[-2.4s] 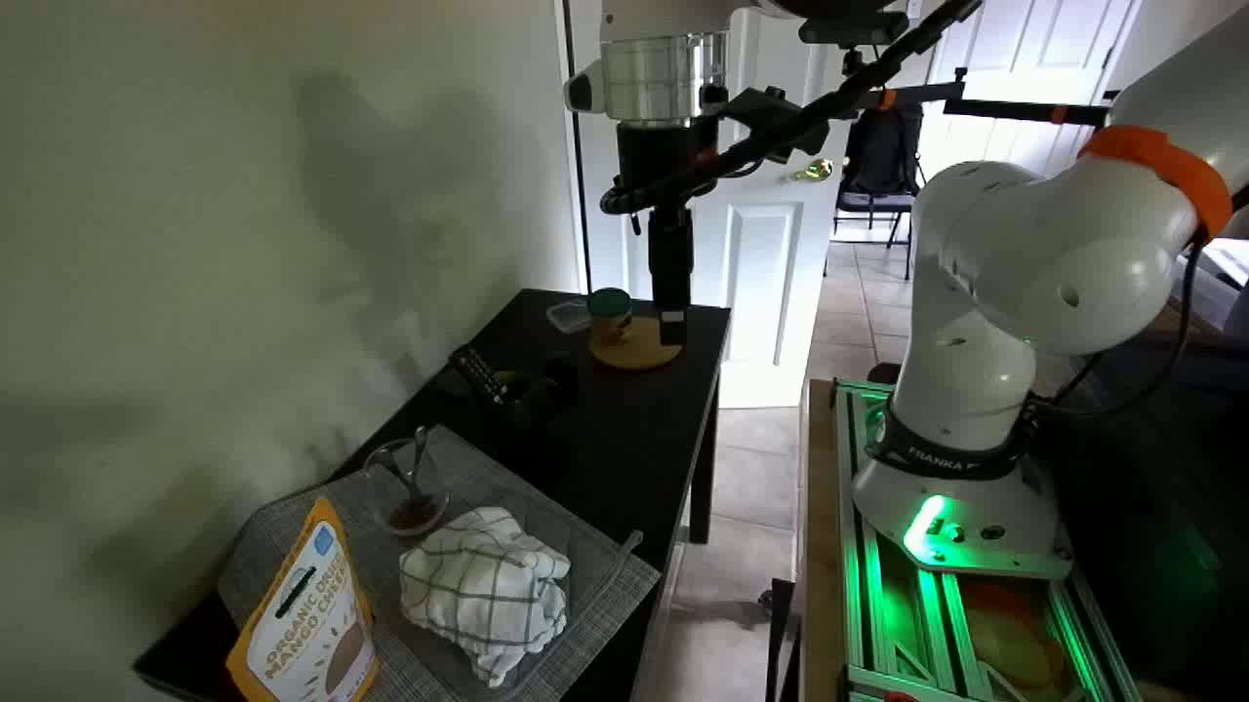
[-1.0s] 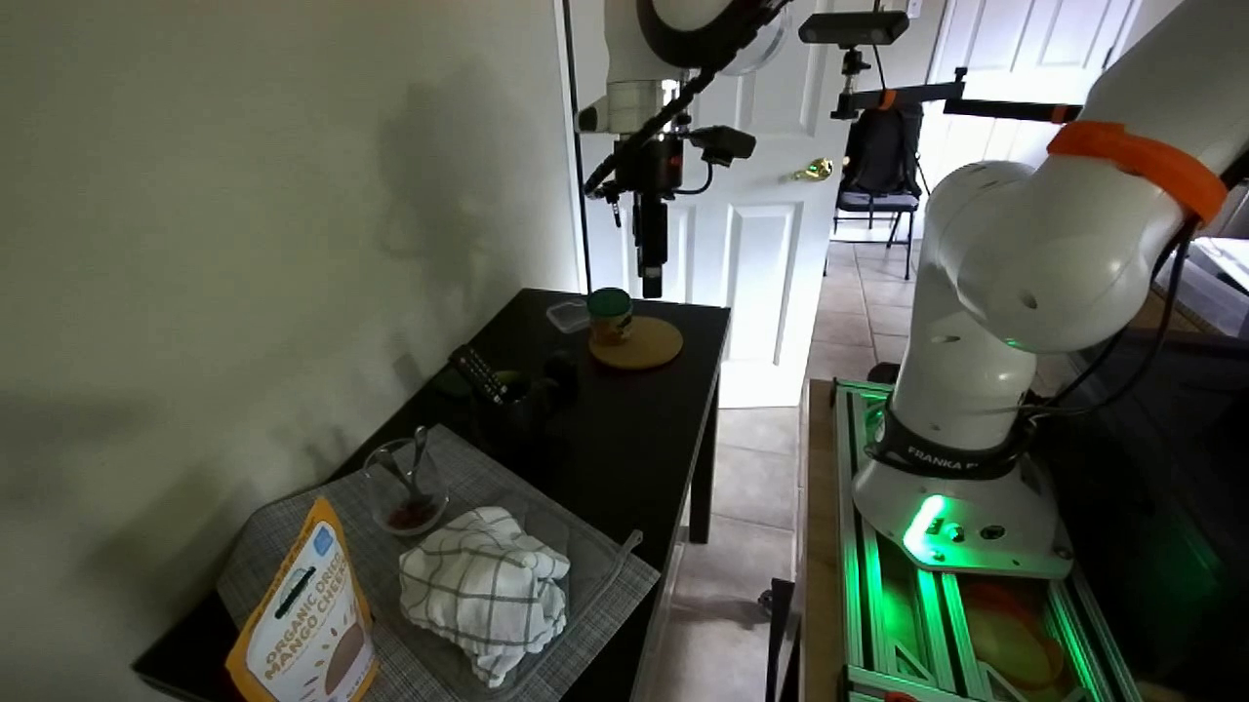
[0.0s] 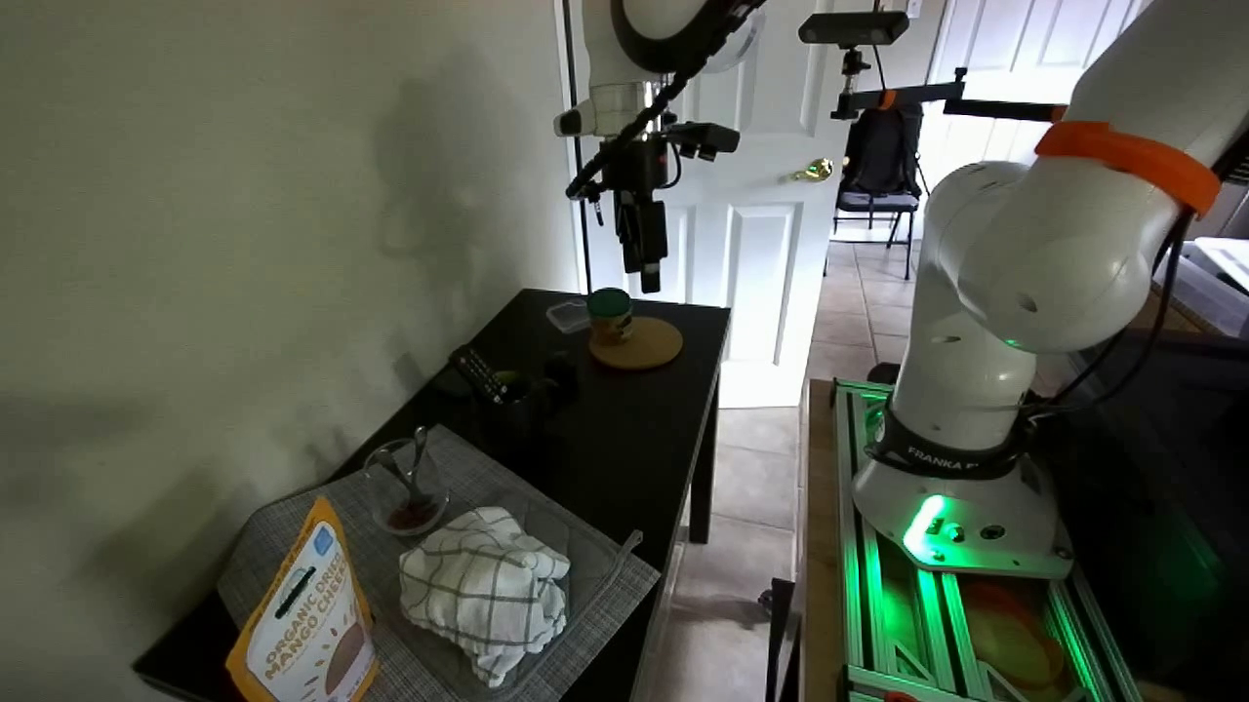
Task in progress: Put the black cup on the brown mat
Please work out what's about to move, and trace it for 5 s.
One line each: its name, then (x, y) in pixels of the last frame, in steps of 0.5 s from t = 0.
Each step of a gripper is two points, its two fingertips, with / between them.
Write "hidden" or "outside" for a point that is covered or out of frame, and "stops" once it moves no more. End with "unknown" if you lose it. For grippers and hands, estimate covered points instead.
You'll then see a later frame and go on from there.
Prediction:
gripper: (633, 273)/(651, 292) (610, 301)/(624, 321) (554, 315)/(573, 334) (552, 323)/(569, 342) (569, 340)/(581, 365) (556, 345)/(565, 376) (537, 358)/(549, 390) (528, 382)/(541, 400) (528, 391)/(535, 398) (532, 394)/(539, 401) (552, 388)/(556, 395)

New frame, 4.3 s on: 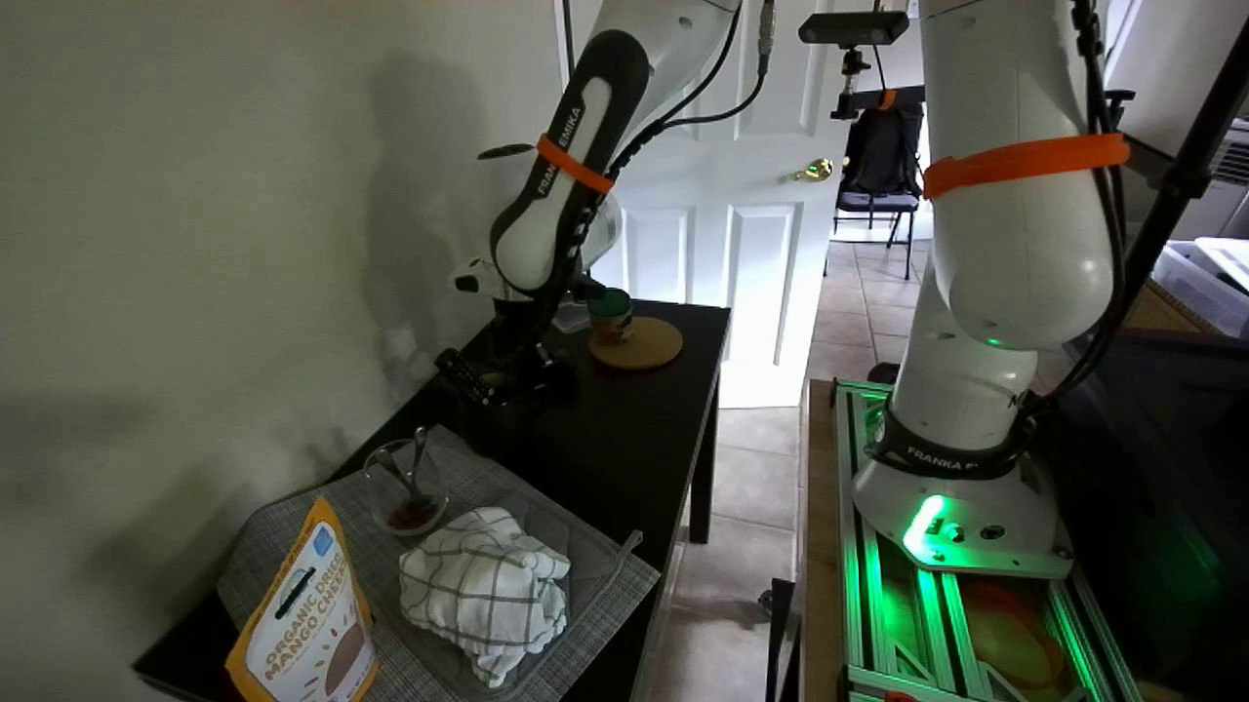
black cup: (502, 406) (518, 398) (543, 371) (568, 343) (588, 342) (621, 357) (640, 346) (634, 333) (650, 343) (671, 339) (674, 324)
black remote control: (472, 384) (489, 373) (518, 344) (548, 314) (571, 315) (607, 327) (632, 314) (628, 300) (645, 310) (667, 306) (672, 292)
gripper: (528, 392)/(535, 398) (543, 392)/(548, 399) (577, 366)/(580, 372) (605, 329)/(605, 334) (623, 326)/(620, 332) (658, 350)/(652, 356) (674, 339)/(666, 345) (661, 326)/(653, 331) (678, 341)/(669, 346) (697, 342)/(686, 346) (701, 327)/(690, 330)

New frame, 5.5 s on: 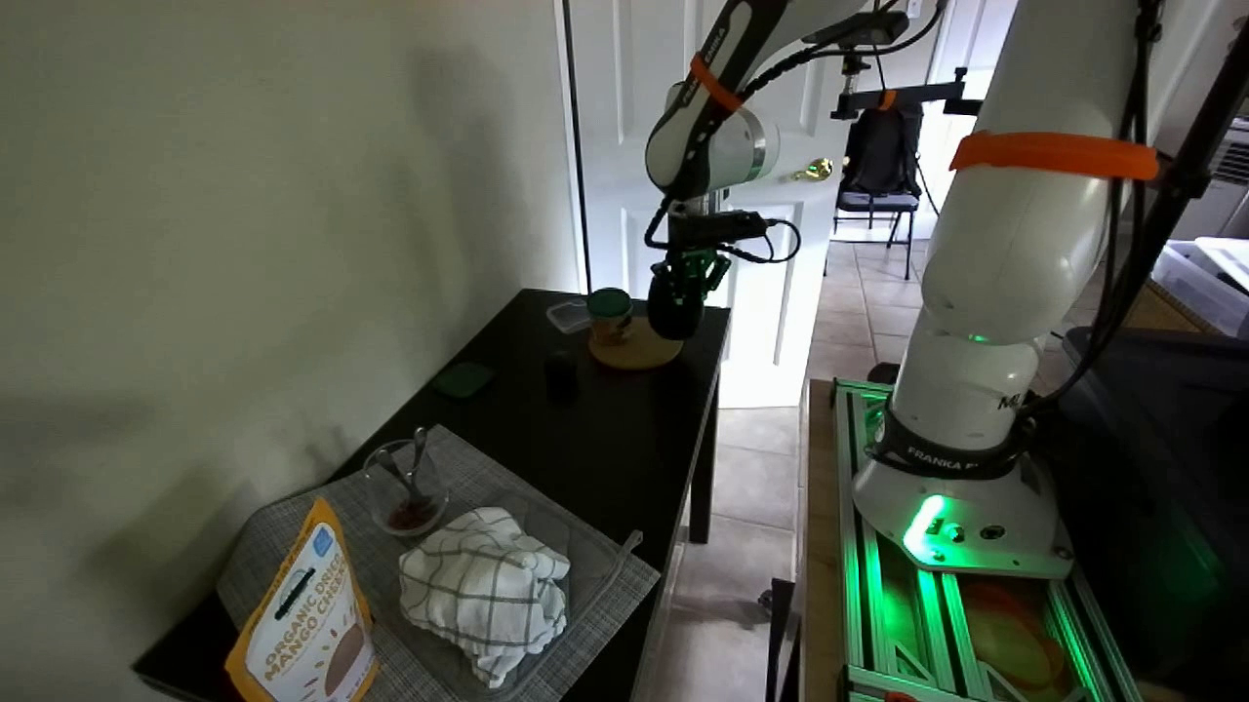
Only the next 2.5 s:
black cup: (673, 308) (664, 304) (651, 307) (645, 318) stops
black remote control: (673, 279) (664, 275) (652, 277) (646, 288) stops
gripper: (696, 314)/(685, 316) (685, 311)/(674, 313) (672, 312)/(661, 314) (664, 323)/(653, 326) (668, 330)/(655, 333) (680, 319)/(642, 329)

